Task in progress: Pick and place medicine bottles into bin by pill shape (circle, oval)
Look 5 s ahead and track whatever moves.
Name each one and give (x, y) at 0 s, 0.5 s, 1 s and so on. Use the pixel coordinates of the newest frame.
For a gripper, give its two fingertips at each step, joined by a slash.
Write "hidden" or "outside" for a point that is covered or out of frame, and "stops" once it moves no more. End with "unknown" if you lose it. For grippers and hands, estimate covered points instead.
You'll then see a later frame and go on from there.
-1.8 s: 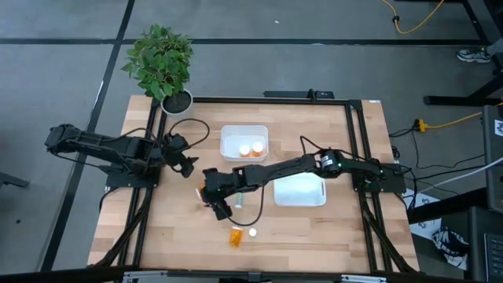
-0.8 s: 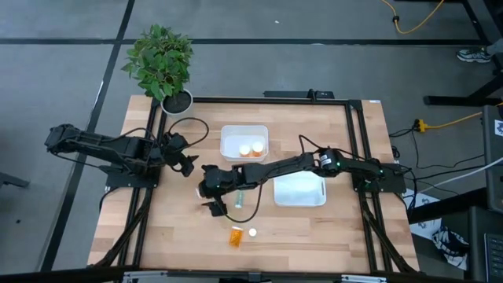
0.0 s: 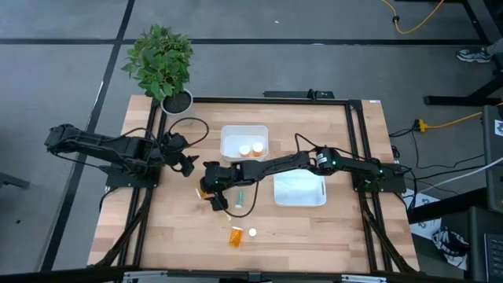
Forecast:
orange pill bottle with white cap: (204, 192) (204, 192) (204, 192) (204, 192) (204, 193) hidden (272, 154) (279, 157) (265, 162) (251, 166) (244, 169)
robot's left gripper: (192, 146)/(199, 156) (192, 146)/(199, 156) (192, 146)/(199, 156) (192, 146)/(199, 156) (192, 146)/(199, 156) (192, 146)/(199, 156) (192, 146)/(200, 156) (197, 145)/(204, 155) (198, 145)/(205, 155) (221, 156)/(223, 169) (226, 159)/(227, 174)
robot's right gripper: (205, 198)/(203, 182) (206, 200)/(204, 183) (205, 198)/(203, 183) (204, 195)/(204, 186) (204, 198)/(204, 189) (241, 174)/(243, 165) (278, 153)/(284, 146) (271, 165)/(276, 158) (256, 165)/(256, 156) (248, 171)/(248, 162) (242, 174)/(243, 166)

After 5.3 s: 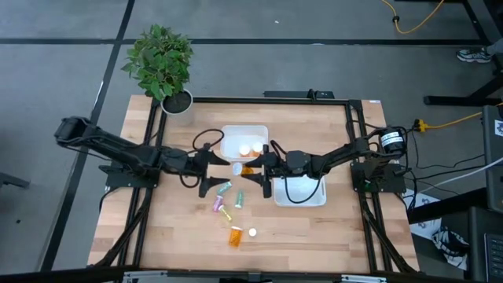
orange pill bottle with white cap: (243, 169) (243, 171) (240, 173) (240, 172) (239, 170) (239, 169) (239, 169) (239, 167) (238, 160) (236, 152) (232, 141)
robot's left gripper: (231, 165)/(230, 180) (235, 160)/(236, 177) (236, 163)/(236, 179) (235, 164)/(236, 179) (235, 165)/(235, 178) (235, 165)/(236, 174) (235, 165)/(236, 175) (235, 165)/(236, 175) (234, 162)/(236, 171) (233, 140)/(237, 149) (229, 134)/(234, 141)
robot's right gripper: (242, 175)/(242, 166) (242, 176)/(242, 168) (237, 177)/(238, 168) (237, 175)/(238, 167) (237, 176)/(238, 167) (237, 175)/(238, 166) (237, 177)/(238, 166) (237, 174)/(240, 160) (256, 169)/(260, 157) (285, 175)/(288, 163) (297, 184)/(299, 170)

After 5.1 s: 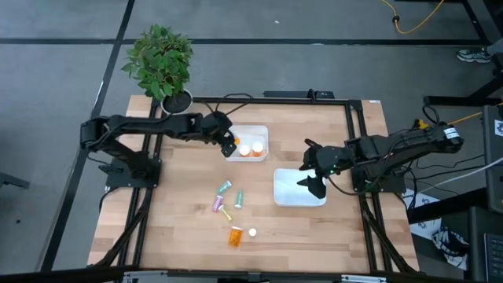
robot's left gripper: (229, 134)/(235, 141) (232, 133)/(238, 140) (230, 135)/(236, 141) (230, 138)/(236, 144) (228, 137)/(236, 145) (228, 135)/(236, 144) (242, 155)/(247, 166) (230, 196)/(233, 210) (193, 166)/(202, 178) (190, 157)/(199, 169) (186, 154)/(195, 165)
robot's right gripper: (297, 184)/(299, 170) (298, 184)/(300, 170) (298, 184)/(300, 170) (298, 184)/(300, 170) (298, 184)/(300, 170) (298, 184)/(300, 170) (298, 184)/(300, 170) (296, 181)/(298, 168) (273, 206)/(270, 192) (253, 247)/(244, 233) (240, 267)/(233, 255)

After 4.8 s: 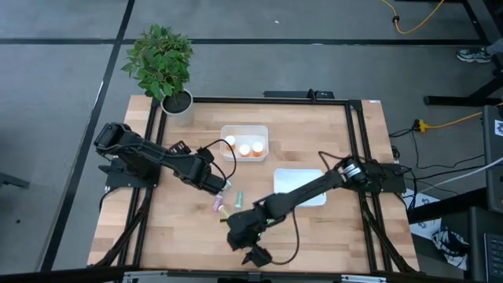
orange pill bottle with white cap: hidden hidden (248, 230) hidden hidden hidden hidden hidden (251, 189) stops
robot's left gripper: (187, 154)/(195, 165) (186, 153)/(195, 165) (186, 153)/(195, 164) (187, 153)/(195, 164) (187, 153)/(195, 164) (187, 154)/(196, 165) (188, 153)/(196, 165) (188, 153)/(197, 164) (189, 154)/(198, 165) (195, 157)/(203, 168) (238, 181)/(240, 196)
robot's right gripper: (242, 265)/(234, 252) (237, 262)/(233, 252) (235, 245)/(232, 236) (245, 231)/(243, 222) (249, 227)/(248, 218) (255, 229)/(256, 220) (252, 214)/(252, 205) (248, 195)/(248, 186) (269, 174)/(272, 164) (322, 155)/(329, 148) (307, 203)/(306, 192)

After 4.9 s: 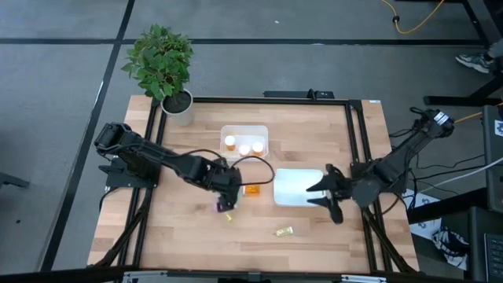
orange pill bottle with white cap: (250, 189) (250, 189) (250, 189) (250, 189) (251, 188) (251, 190) (251, 190) (252, 190) (250, 183) (248, 157) (239, 135)
robot's left gripper: (232, 180)/(235, 195) (240, 181)/(242, 194) (239, 181)/(242, 194) (242, 181)/(244, 194) (244, 182)/(246, 195) (248, 184)/(248, 198) (251, 184)/(251, 198) (251, 185)/(251, 196) (248, 180)/(248, 190) (245, 152)/(246, 162) (238, 135)/(241, 144)

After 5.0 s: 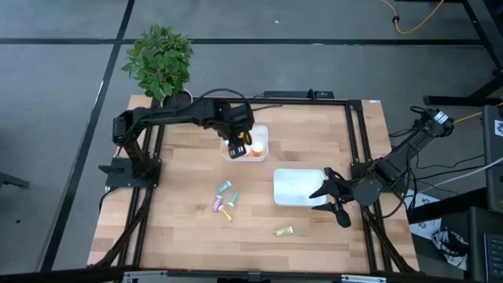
orange pill bottle with white cap: (239, 135) hidden hidden (186, 200) stops
robot's left gripper: (238, 135)/(241, 144) (208, 165)/(211, 174) (188, 191)/(191, 200) (185, 195)/(188, 204) (184, 195)/(187, 204) (186, 193)/(191, 205) (190, 186)/(195, 199) (185, 189)/(188, 204) (170, 197)/(175, 211) (169, 201)/(174, 213) (173, 196)/(178, 208)

